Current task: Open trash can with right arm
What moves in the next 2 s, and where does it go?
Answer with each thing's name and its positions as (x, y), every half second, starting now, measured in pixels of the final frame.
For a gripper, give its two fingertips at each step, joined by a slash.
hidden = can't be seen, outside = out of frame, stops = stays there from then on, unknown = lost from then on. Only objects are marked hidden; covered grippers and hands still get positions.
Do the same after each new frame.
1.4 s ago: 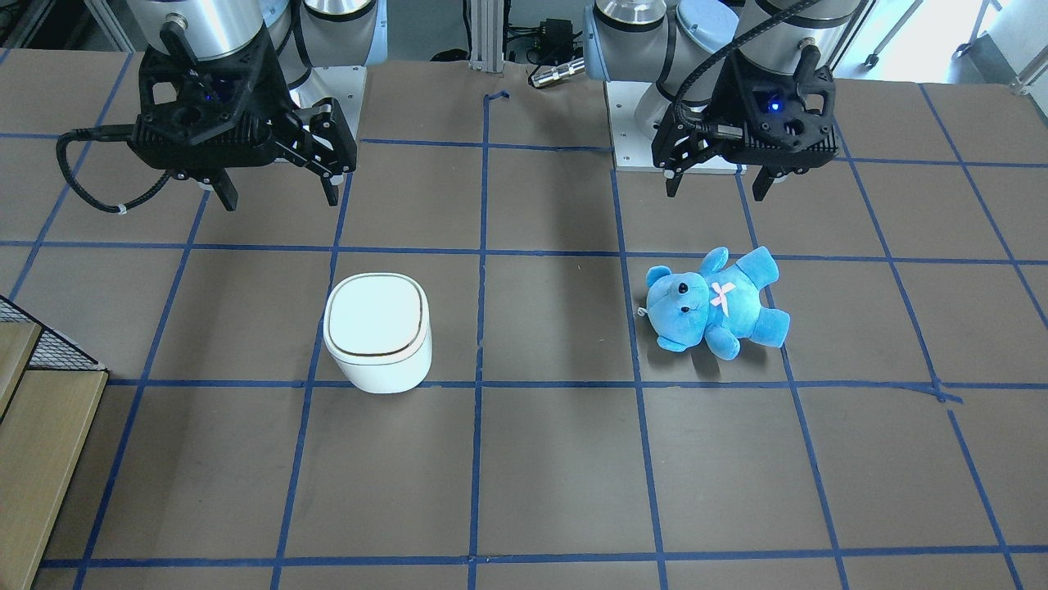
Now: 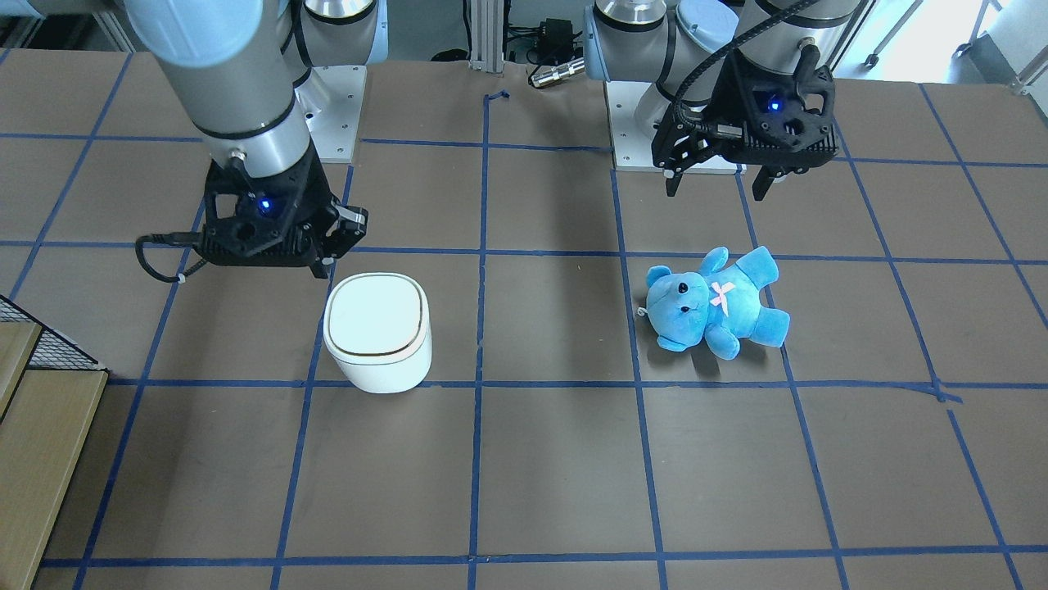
left gripper: (316, 275)/(323, 275) (332, 300)/(338, 300) (346, 323)/(352, 323) (347, 321)/(354, 321) (292, 275)/(346, 277)

